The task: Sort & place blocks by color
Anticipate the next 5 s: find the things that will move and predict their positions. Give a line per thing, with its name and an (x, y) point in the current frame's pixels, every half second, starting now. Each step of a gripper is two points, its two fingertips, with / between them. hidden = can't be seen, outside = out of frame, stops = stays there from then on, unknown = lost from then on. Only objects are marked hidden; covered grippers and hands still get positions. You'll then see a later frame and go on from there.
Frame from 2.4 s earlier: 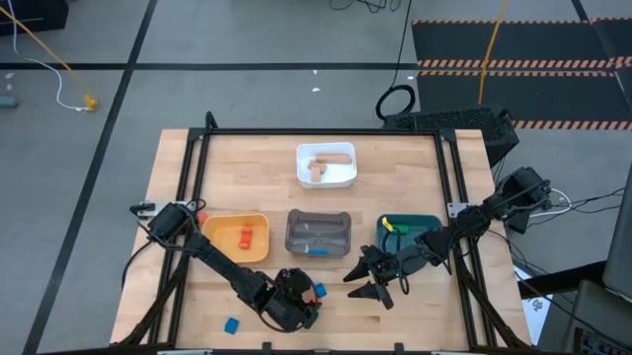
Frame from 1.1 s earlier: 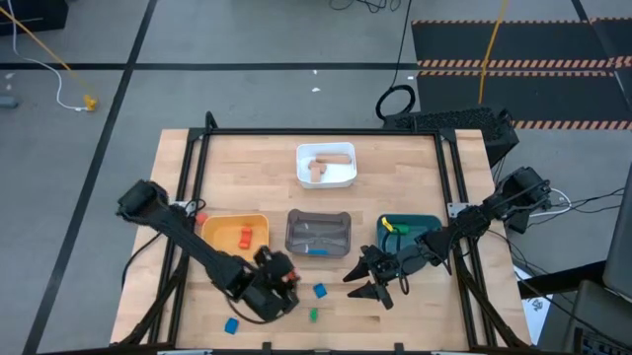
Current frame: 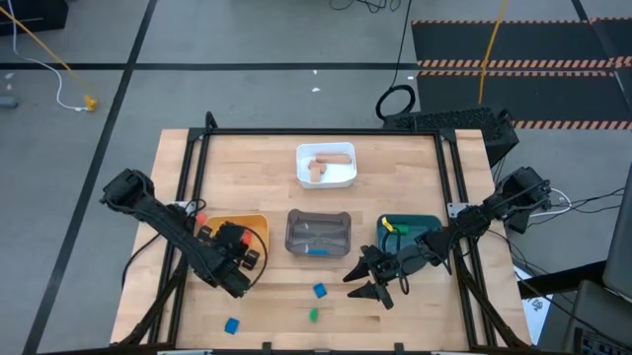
robot's left gripper: (233, 235)/(242, 239) (233, 235)/(245, 240) (243, 237)/(255, 246) (258, 285)/(266, 294) (229, 323)/(242, 327) (220, 319)/(237, 326) (211, 339)/(229, 343) (219, 344)/(237, 347) (217, 334)/(235, 338) (221, 333)/(230, 335) (232, 327)/(232, 327)

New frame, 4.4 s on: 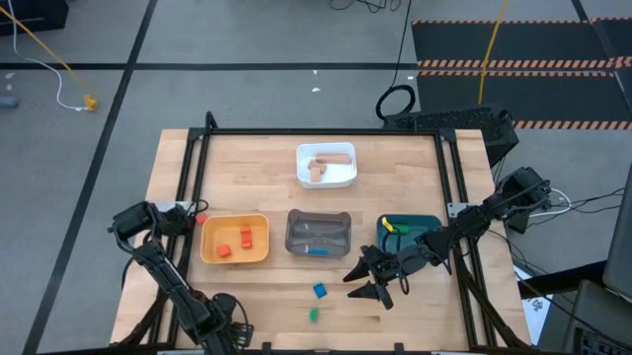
robot's left gripper: (220, 334)/(233, 338) (230, 328)/(231, 329) (231, 325)/(233, 326) (231, 313)/(235, 315) (220, 338)/(232, 341) (221, 340)/(234, 342) (223, 334)/(236, 336) (227, 327)/(235, 329) (231, 325)/(233, 326) (238, 306)/(240, 307) (256, 284)/(257, 285)

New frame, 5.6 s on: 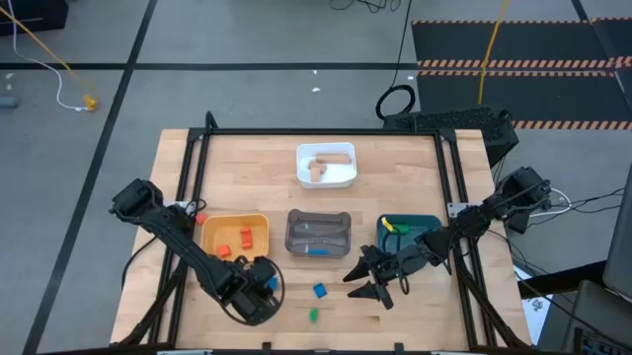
blue cube block: (272, 283) (275, 282) (275, 282) (274, 282) (274, 282) (274, 282) hidden (313, 278) (327, 262) hidden hidden
robot's left gripper: (267, 283)/(272, 290) (270, 280)/(280, 286) (270, 278)/(284, 284) (269, 278)/(284, 284) (270, 274)/(285, 281) (272, 275)/(279, 279) (284, 280)/(290, 286) (319, 278)/(322, 286) (330, 250)/(333, 258) (315, 218)/(319, 226) (307, 221)/(312, 229)

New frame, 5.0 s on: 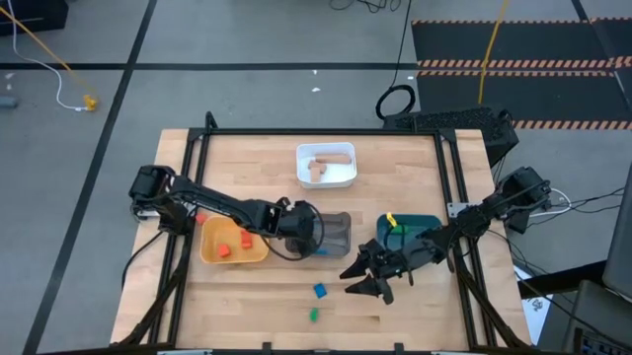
robot's left gripper: (307, 221)/(312, 229) (309, 223)/(314, 231) (311, 221)/(319, 235) (322, 234)/(327, 250) (309, 255)/(311, 270) (278, 256)/(281, 274) (264, 267)/(268, 286) (256, 273)/(260, 292) (256, 272)/(261, 291) stops
robot's right gripper: (345, 290)/(340, 278) (342, 284)/(339, 275) (336, 270)/(335, 260) (332, 283)/(329, 269) (329, 273)/(333, 262) (328, 288)/(335, 282) (322, 290)/(330, 282) (315, 287)/(323, 278) stops

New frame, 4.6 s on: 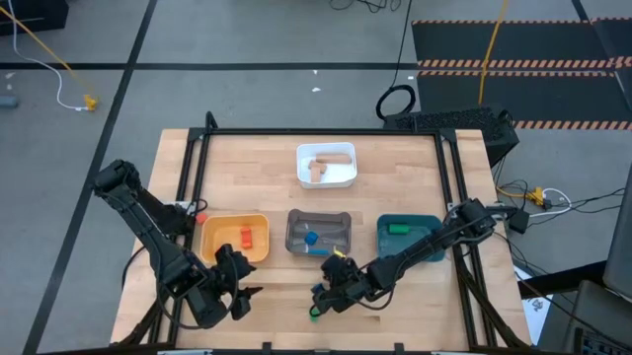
robot's right gripper: (312, 290)/(323, 278) (313, 291)/(324, 279) (308, 294)/(319, 282) (310, 299)/(317, 284) (320, 316)/(315, 298) (322, 309)/(317, 292) (321, 309)/(316, 291) (316, 307)/(311, 290) (316, 296)/(313, 286) (312, 290)/(311, 280) (307, 296)/(306, 286)

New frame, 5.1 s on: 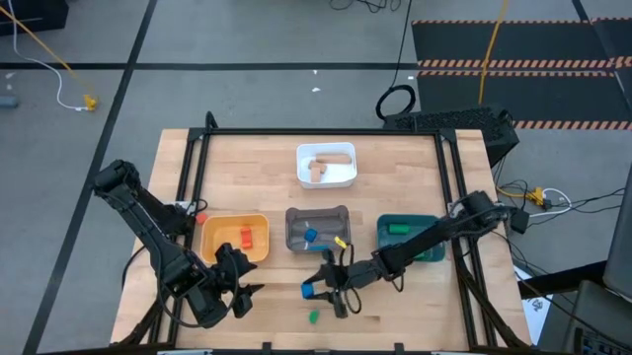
blue cube block: (308, 290) (315, 255) (319, 230) (316, 238) stops
small green block: (314, 317) (314, 317) (314, 317) (314, 317) (314, 317) (314, 317) (314, 317) (313, 316) (311, 314) (311, 307) (313, 298)
robot's left gripper: (258, 267)/(265, 286) (258, 268)/(265, 286) (258, 268)/(265, 286) (259, 266)/(266, 284) (265, 255)/(273, 272) (264, 258)/(272, 275) (267, 262)/(275, 279) (267, 262)/(275, 279) (267, 262)/(275, 279) (267, 262)/(275, 279) (269, 257)/(277, 275)
robot's right gripper: (306, 296)/(305, 285) (312, 243)/(315, 233) (318, 232)/(323, 222) (318, 240)/(324, 224) (323, 302)/(320, 283) (317, 321)/(310, 302) (314, 319)/(307, 301) (313, 319)/(307, 302) (312, 316)/(310, 310) (310, 315)/(309, 311) (323, 276)/(322, 271)

